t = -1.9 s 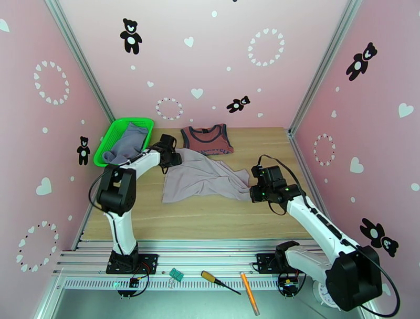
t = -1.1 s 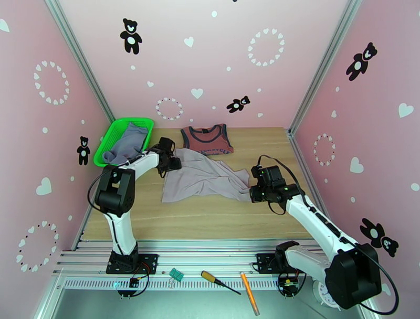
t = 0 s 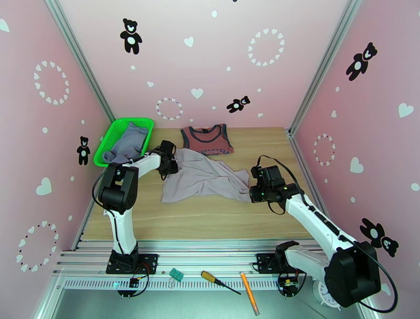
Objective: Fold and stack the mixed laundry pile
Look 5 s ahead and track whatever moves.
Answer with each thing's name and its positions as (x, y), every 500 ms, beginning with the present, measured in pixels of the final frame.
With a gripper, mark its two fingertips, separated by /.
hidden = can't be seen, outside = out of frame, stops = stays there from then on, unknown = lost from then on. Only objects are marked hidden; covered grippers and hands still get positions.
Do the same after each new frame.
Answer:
light grey sleeveless shirt: (203, 179) (202, 179) (211, 166) (207, 141) (201, 114) (202, 160) (194, 179) (193, 183) (193, 185) (193, 186) (197, 186)
left gripper: (171, 171)/(169, 172) (170, 169)/(169, 170) (150, 140)/(150, 143) (143, 119)/(143, 121) (140, 99)/(140, 102) (145, 161)/(145, 164) (140, 195)/(140, 197) (138, 200)/(138, 202) (138, 198)/(140, 203) (138, 197)/(143, 203) (140, 194)/(146, 201)
right gripper: (252, 195)/(252, 198) (252, 195)/(252, 198) (269, 162)/(269, 165) (269, 131)/(269, 134) (266, 100)/(266, 103) (254, 159)/(254, 161) (240, 192)/(240, 195) (240, 193)/(240, 197) (239, 182)/(239, 185) (237, 171)/(238, 174) (244, 169)/(245, 172)

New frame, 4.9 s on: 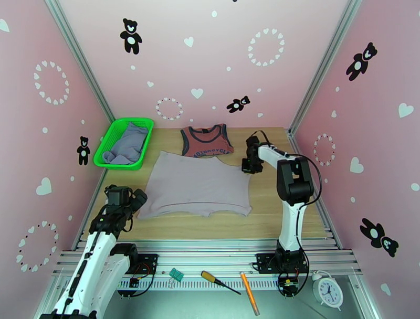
light grey sleeveless shirt: (196, 186) (201, 185) (203, 185) stops
left gripper: (139, 194)/(144, 201) (145, 193)/(151, 200) (149, 190)/(154, 197) (149, 185)/(154, 193) (151, 189)/(156, 197) (154, 198)/(159, 205) (156, 207)/(161, 214) (155, 215)/(159, 221) (154, 218)/(156, 220) (155, 213)/(157, 215) (154, 210)/(157, 216)
right gripper: (246, 169)/(247, 171) (233, 170)/(238, 175) (219, 187)/(226, 194) (210, 213)/(216, 218) (211, 215)/(214, 217) (215, 214)/(217, 216) stops

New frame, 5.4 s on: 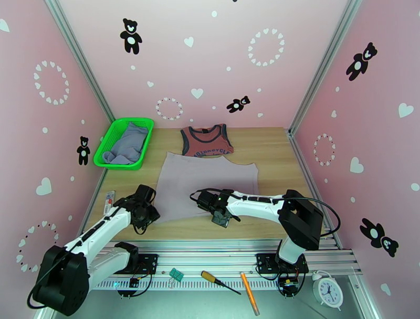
left gripper: (152, 212)/(156, 219) (154, 218)/(156, 220) (156, 209)/(157, 211) (157, 202)/(158, 204) (157, 194)/(159, 196) (157, 187)/(159, 188) (158, 185)/(160, 186) (158, 184)/(159, 187) (161, 182)/(161, 187) (162, 183)/(162, 186) (163, 190)/(163, 191)
right gripper: (217, 217)/(219, 218) (217, 217)/(219, 219) (216, 217)/(218, 219) (216, 214)/(218, 215) (216, 208)/(218, 209) (216, 202)/(218, 203) (217, 199)/(219, 200) (216, 197)/(221, 200) (215, 198)/(221, 203) (216, 201)/(220, 204) (216, 204)/(219, 206)

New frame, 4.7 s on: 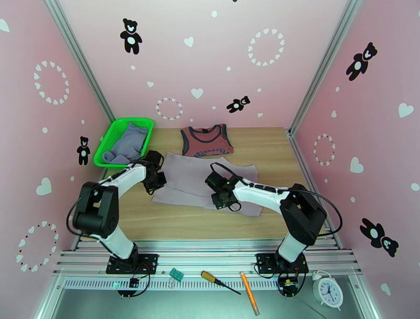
light grey sleeveless shirt: (207, 184) (208, 185) (208, 190) stops
left gripper: (162, 184)/(162, 186) (163, 193)/(163, 195) (162, 202)/(161, 206) (161, 186)/(157, 192) (163, 167)/(156, 172) (165, 164)/(159, 169) (162, 167)/(160, 169) stops
right gripper: (216, 202)/(219, 204) (217, 205)/(219, 207) (220, 210)/(225, 213) (220, 189)/(227, 193) (215, 166)/(222, 171) (212, 170)/(219, 174) (211, 167)/(217, 171) (215, 166)/(218, 167) (214, 164)/(216, 165) (215, 164)/(217, 165) (218, 166)/(220, 168)

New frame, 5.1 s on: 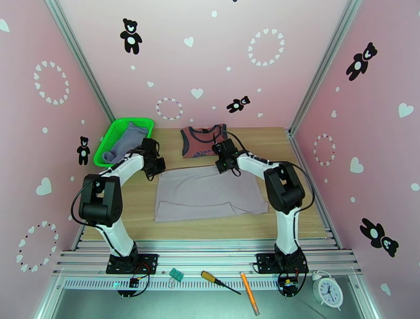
light grey sleeveless shirt: (209, 192) (212, 196) (212, 196) (212, 196) (212, 196) (212, 196) (217, 191) (224, 184) stops
left gripper: (161, 171)/(160, 173) (162, 180)/(161, 182) (161, 191)/(160, 193) (161, 191)/(159, 193) (160, 181)/(159, 187) (156, 171)/(156, 179) (155, 176)/(157, 184) (161, 179)/(162, 187) (170, 180)/(169, 187) (173, 181)/(172, 185) (173, 182)/(171, 184)
right gripper: (219, 167)/(220, 168) (219, 182)/(220, 183) (220, 179)/(222, 181) (218, 185)/(221, 188) (225, 182)/(228, 187) (242, 174)/(244, 179) (251, 166)/(252, 169) (237, 168)/(240, 172) (192, 198)/(198, 204) (174, 211)/(181, 217) (175, 213)/(178, 216)

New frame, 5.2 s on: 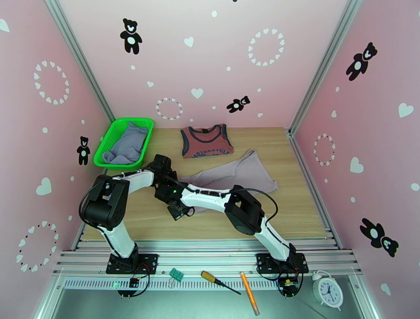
light grey sleeveless shirt: (225, 184) (234, 178) (239, 177) (239, 177) (239, 177) (236, 177) (224, 178) (223, 176) (223, 176) (224, 177) (230, 181)
left gripper: (173, 182)/(171, 184) (190, 161)/(188, 163) (219, 158)/(218, 159) (226, 158)/(224, 161) (223, 154)/(219, 158) (208, 169)/(206, 172) (193, 167)/(191, 170) (194, 158)/(189, 162) (198, 176)/(195, 179) (201, 189)/(199, 191) (199, 182)/(198, 184)
right gripper: (175, 213)/(177, 215) (194, 194)/(196, 196) (224, 191)/(226, 193) (229, 191)/(232, 194) (228, 185)/(233, 189) (217, 192)/(220, 193) (200, 191)/(203, 193) (196, 178)/(202, 182) (206, 169)/(210, 172) (216, 164)/(218, 166) (224, 171)/(226, 173)

